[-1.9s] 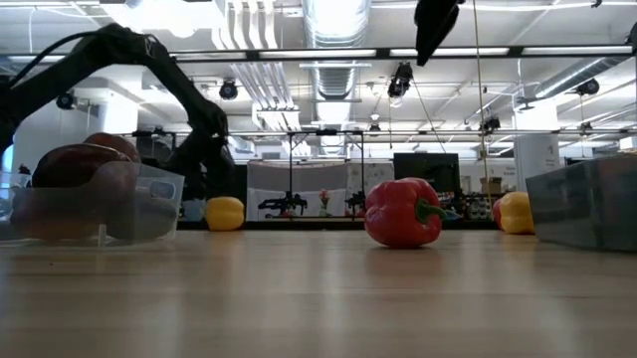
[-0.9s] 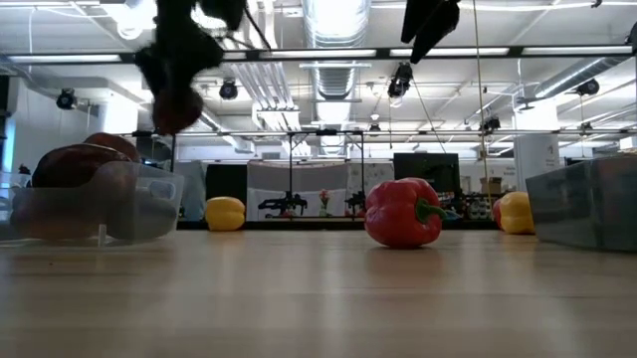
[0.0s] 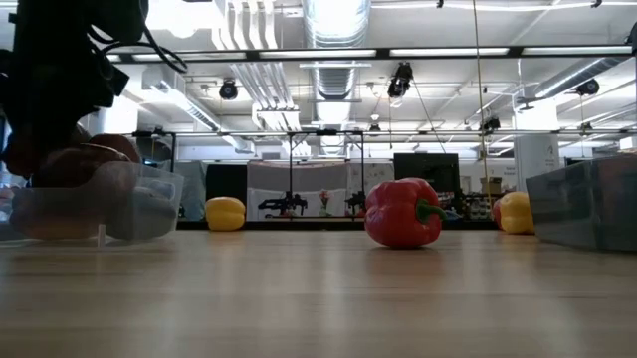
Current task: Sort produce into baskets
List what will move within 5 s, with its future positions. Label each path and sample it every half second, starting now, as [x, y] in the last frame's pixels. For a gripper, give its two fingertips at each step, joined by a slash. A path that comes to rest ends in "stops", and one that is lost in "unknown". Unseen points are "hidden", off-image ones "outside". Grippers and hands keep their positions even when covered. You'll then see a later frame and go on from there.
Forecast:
red bell pepper: [403, 213] [403, 213] [403, 213] [404, 213] [424, 191] [524, 80] [587, 128] [570, 173] [550, 153] [555, 183] [559, 207]
grey translucent plastic basket: [595, 203] [595, 203] [595, 203] [595, 203] [595, 203] [595, 203] [593, 203] [584, 205] [578, 205] stops
robot's left gripper: [22, 143]/[47, 157] [36, 125]/[62, 133] [100, 36]/outside [58, 34]/outside [8, 20]/outside outside outside outside outside outside outside
robot's right gripper: outside outside [382, 96]/[426, 118] [367, 191]/[408, 189] [389, 226]/[418, 217] [512, 99]/[533, 97] [571, 151]/[605, 143] [540, 183]/[588, 178] [510, 137]/[553, 141] [518, 142]/[563, 145] [511, 149]/[560, 150]

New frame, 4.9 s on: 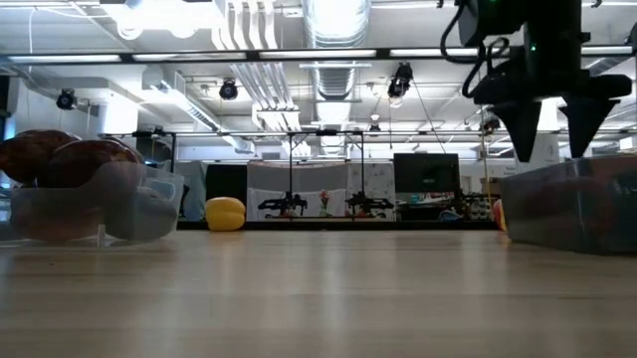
red bell pepper: hidden hidden hidden hidden [367, 129] [382, 174] [396, 219] [396, 219] [512, 134] [610, 133] [617, 210]
robot's left gripper: outside outside outside outside [353, 147]/[399, 106] [379, 184]/[418, 173] [360, 183]/[409, 156] [212, 98]/[227, 85] [180, 104]/[186, 102] [199, 130]/[218, 115] [206, 118]/[231, 92]
robot's right gripper: [521, 159]/[570, 156] [461, 95]/[505, 111] [465, 98]/[509, 115] [452, 74]/[489, 103] outside/[541, 45] [582, 85]/[512, 113] [460, 138]/[411, 151] [394, 226]/[379, 219] [471, 145]/[465, 155] [605, 123]/[603, 137] [569, 119]/[574, 135]

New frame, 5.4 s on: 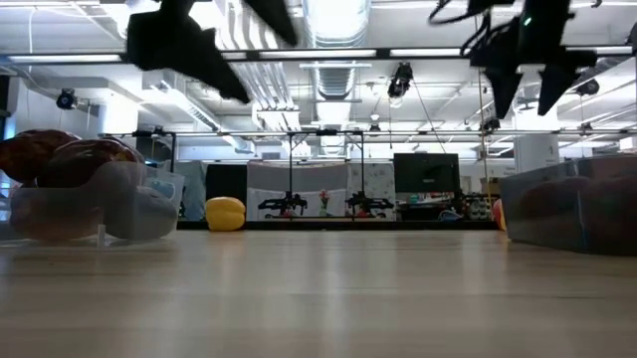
red bell pepper: [510, 213] [510, 213] [510, 213] [510, 213] [506, 208] [491, 187] [475, 165] [468, 126] [571, 120] [595, 160] [590, 171]
robot's left gripper: [246, 97]/[287, 46] [258, 65]/outside [39, 103]/outside [40, 122]/[28, 69] [123, 146]/[140, 118] [121, 148]/[141, 124] [129, 141]/[149, 110] [138, 103]/[147, 47] outside outside outside
robot's right gripper: [497, 116]/[535, 114] [504, 169]/[543, 155] [489, 175]/[531, 162] [461, 181]/[497, 170] [487, 203]/[519, 186] [491, 223]/[524, 206] [476, 213]/[505, 202] [441, 127]/[469, 127] [546, 115]/[581, 110] [554, 180]/[595, 168] [512, 148]/[555, 145]

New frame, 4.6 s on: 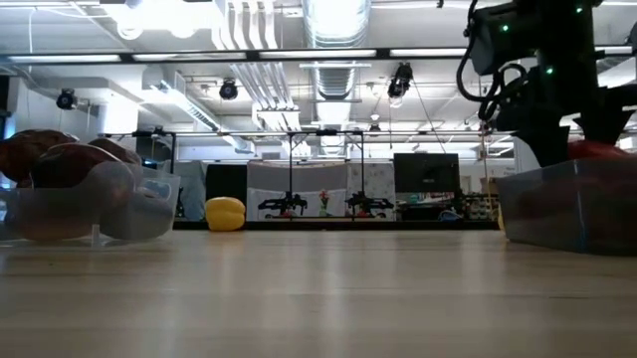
red bell pepper: hidden hidden hidden hidden hidden hidden hidden hidden hidden [18, 162] [211, 159]
robot's left gripper: outside outside outside outside outside outside outside outside outside outside [314, 151]/[313, 138]
robot's right gripper: [551, 180]/[593, 168] [496, 131]/[539, 133] [440, 43]/[480, 64] [438, 35]/[478, 58] [438, 33]/[480, 58] [445, 25]/[482, 56] [447, 23]/[482, 56] [437, 35]/[473, 65] [433, 62]/[467, 89] [417, 7]/[442, 57] outside/[546, 41]

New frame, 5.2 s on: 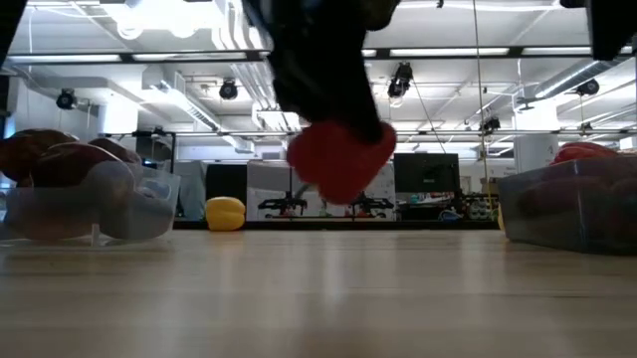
red bell pepper: [340, 156] [430, 217] [459, 222] [461, 218] [505, 135] [555, 106] [593, 145] [600, 154] stops
robot's left gripper: [357, 147]/[368, 134] [330, 86]/[342, 53] outside outside outside outside outside outside outside outside [278, 32]/[286, 17]
robot's right gripper: outside/[604, 53] outside/[569, 87] [444, 118]/[443, 158] [431, 233]/[442, 233] [479, 132]/[483, 139] [545, 121]/[566, 117] [571, 134]/[616, 128] [498, 107]/[539, 104] [504, 155]/[524, 146] [521, 198]/[532, 188] [521, 220]/[531, 209]

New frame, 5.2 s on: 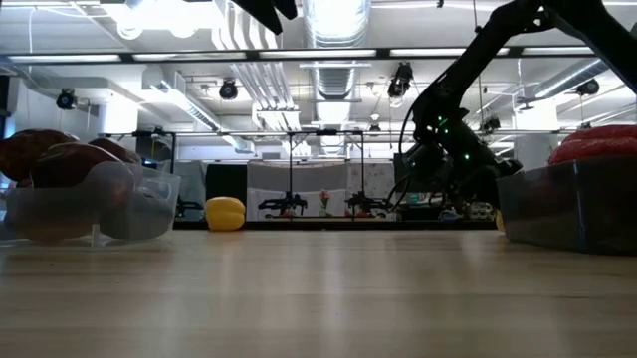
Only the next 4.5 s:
yellow bell pepper: [519, 213] [504, 118] hidden hidden hidden hidden hidden hidden hidden hidden
robot's left gripper: [278, 31]/[290, 18] outside outside outside outside outside outside [176, 56]/[188, 48] [198, 162]/[219, 160] [215, 205]/[242, 200]
robot's right gripper: [521, 223]/[531, 213] [493, 129]/[513, 129] outside outside outside outside outside/[488, 27] [319, 0]/[349, 30] [349, 33]/[362, 40] [368, 71]/[376, 75]

